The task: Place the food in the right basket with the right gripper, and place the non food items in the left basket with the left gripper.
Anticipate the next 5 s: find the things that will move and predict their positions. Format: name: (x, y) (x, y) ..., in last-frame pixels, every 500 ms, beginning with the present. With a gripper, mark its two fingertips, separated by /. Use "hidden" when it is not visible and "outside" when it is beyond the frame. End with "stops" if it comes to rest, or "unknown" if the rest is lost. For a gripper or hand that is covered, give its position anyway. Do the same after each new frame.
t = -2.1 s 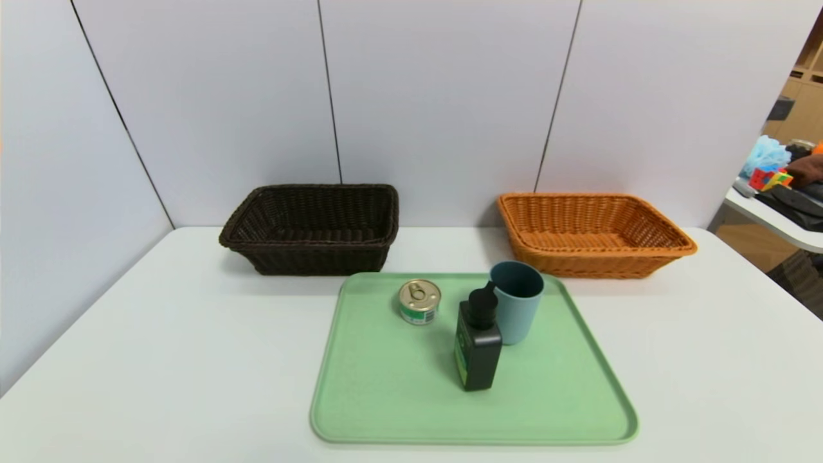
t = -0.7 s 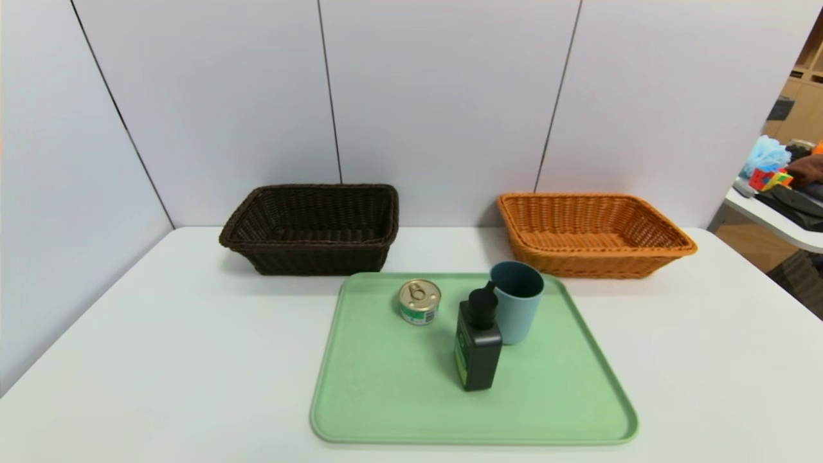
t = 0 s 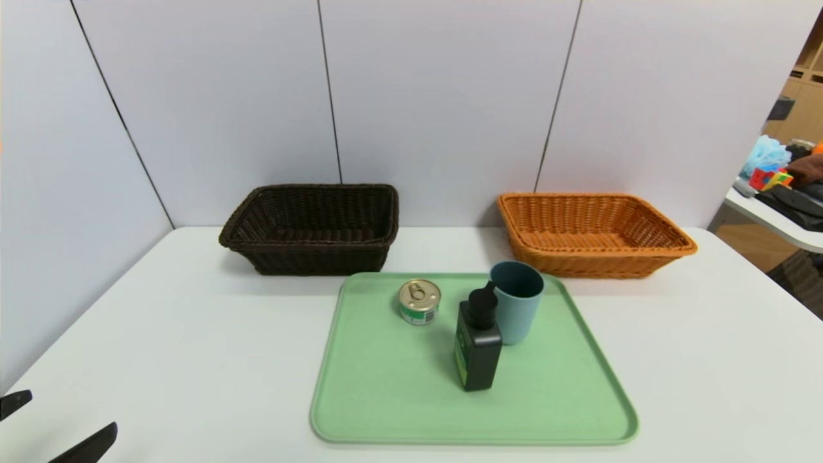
robot's left gripper: (21, 384)/(108, 408) (138, 297)/(200, 336) (278, 310)/(331, 372) (373, 321)/(441, 374) (417, 344)/(494, 395) (442, 359)/(528, 414) (463, 353)/(556, 396) (479, 345)/(570, 387) (469, 347)/(556, 387) (470, 317)/(555, 349) (463, 318)/(542, 348)
robot's right gripper: outside (816, 351)/outside (769, 335)/outside (732, 305)/(809, 299) (713, 298)/(789, 294) (711, 298)/(787, 293) (712, 301)/(787, 296) stops

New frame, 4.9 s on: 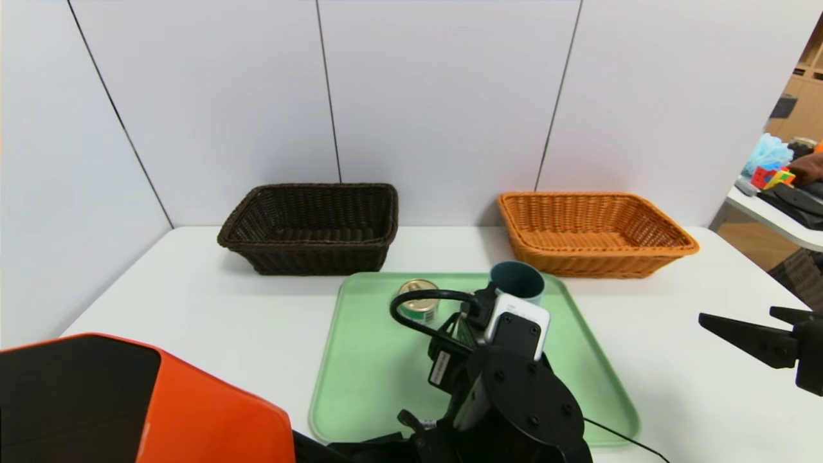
black pump bottle: (477, 341) (477, 341) (477, 341) (477, 341) (481, 342) (480, 334) (434, 268) (380, 207) (309, 169) (310, 180) (310, 191)
robot's left gripper: (465, 318)/(545, 350) (458, 315)/(536, 345) (455, 319)/(532, 349) (457, 321)/(529, 350) (480, 331)/(507, 342) (478, 326)/(504, 336) (449, 277)/(476, 284) (364, 188)/(389, 192) (291, 155)/(313, 156) (278, 165)/(298, 166) (295, 183)/(314, 184)

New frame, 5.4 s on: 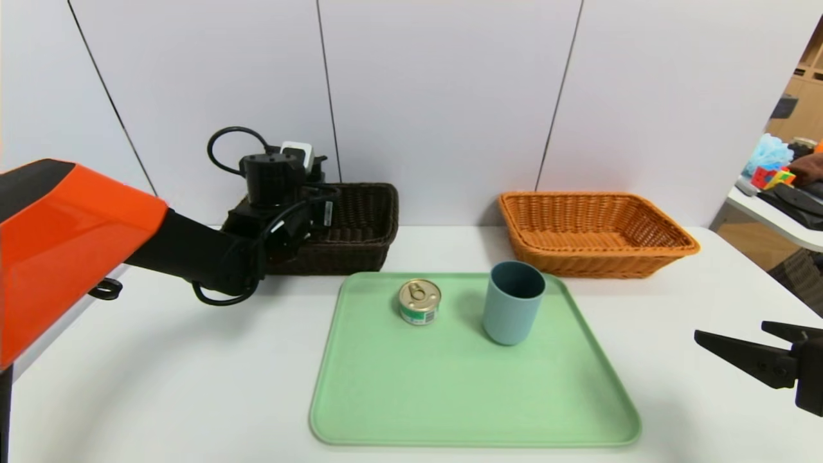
black pump bottle: (311, 199) (313, 203) (314, 207) (313, 211) stops
robot's left gripper: (302, 187)/(320, 188) (305, 192)/(322, 194) (304, 194)/(321, 196) (304, 192)/(321, 194) (296, 191)/(330, 194) (281, 182)/(329, 186) (256, 192)/(313, 199) (233, 203)/(298, 212) (257, 235)/(327, 251) (299, 271)/(367, 302) (314, 285)/(381, 323)
robot's right gripper: (707, 323)/(778, 315) (706, 326)/(778, 318) (706, 326)/(778, 318) (706, 325)/(778, 317) (708, 325)/(780, 317) (708, 328)/(780, 320) (710, 327)/(782, 319) (713, 327)/(784, 318) (707, 332)/(776, 320) (687, 340)/(750, 319) (642, 326)/(698, 299)

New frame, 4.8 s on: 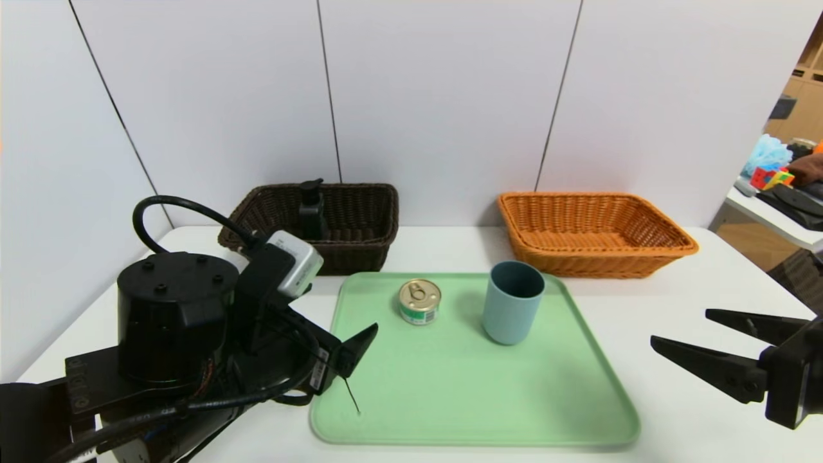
blue cup: (513, 302) (513, 302) (513, 302) (513, 302) (513, 302) (513, 302) (513, 302) (513, 302) (514, 303) (515, 301) (498, 274)
robot's left gripper: (310, 283)/(377, 319) (346, 286)/(412, 331) (427, 281)/(495, 335) (467, 285)/(530, 340) (478, 288)/(536, 338) (487, 281)/(544, 327) (495, 278)/(552, 322) (497, 279)/(553, 322) (498, 278)/(554, 321) (507, 283)/(544, 311) (496, 261)/(534, 286)
robot's right gripper: (660, 327)/(718, 302) (635, 330)/(691, 304) (635, 332)/(693, 307) (644, 333)/(704, 312) (647, 337)/(707, 317) (649, 340)/(709, 320) stops

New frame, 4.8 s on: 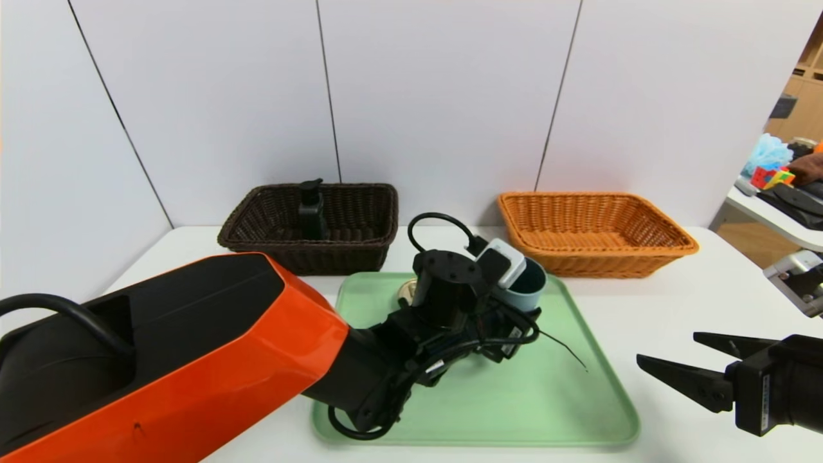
blue cup: (513, 297) (474, 240) (396, 179) (354, 174) (344, 189) (349, 197) (351, 199) (352, 206) (352, 217) stops
robot's left gripper: (506, 278)/(543, 305) (467, 224)/(505, 245) (385, 158)/(422, 170) (341, 159)/(375, 168) (332, 176)/(365, 183) (339, 185)/(370, 193) (341, 187)/(371, 194) (339, 187)/(374, 194) (332, 177)/(377, 186) (310, 168)/(363, 175) (269, 187)/(330, 195)

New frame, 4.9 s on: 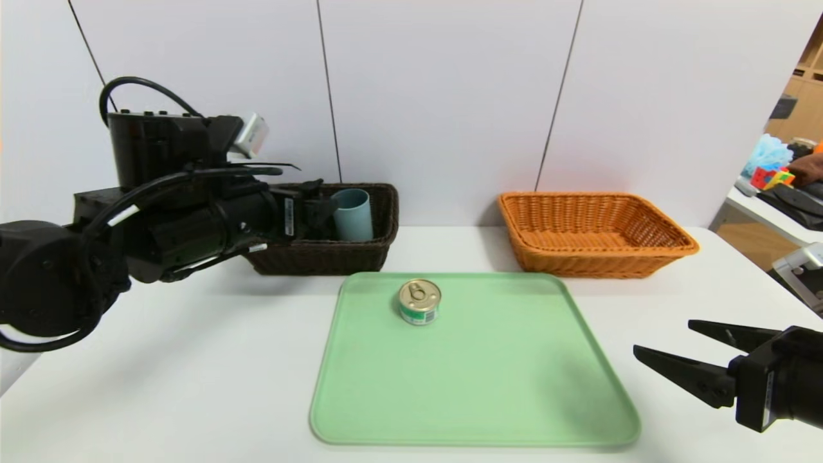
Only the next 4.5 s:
robot's left gripper: (275, 184)/(335, 192) (240, 204)/(305, 215) (250, 224)/(311, 244) (268, 252)/(319, 287) (286, 270)/(328, 320) (294, 276)/(333, 331) stops
robot's right gripper: (644, 337)/(702, 313) (643, 338)/(700, 312) (620, 338)/(674, 309) (557, 308)/(608, 277) (500, 312)/(548, 278) (444, 322)/(490, 279) (429, 327)/(475, 287) (423, 315)/(471, 278) (413, 308)/(462, 275) (409, 307)/(458, 278)

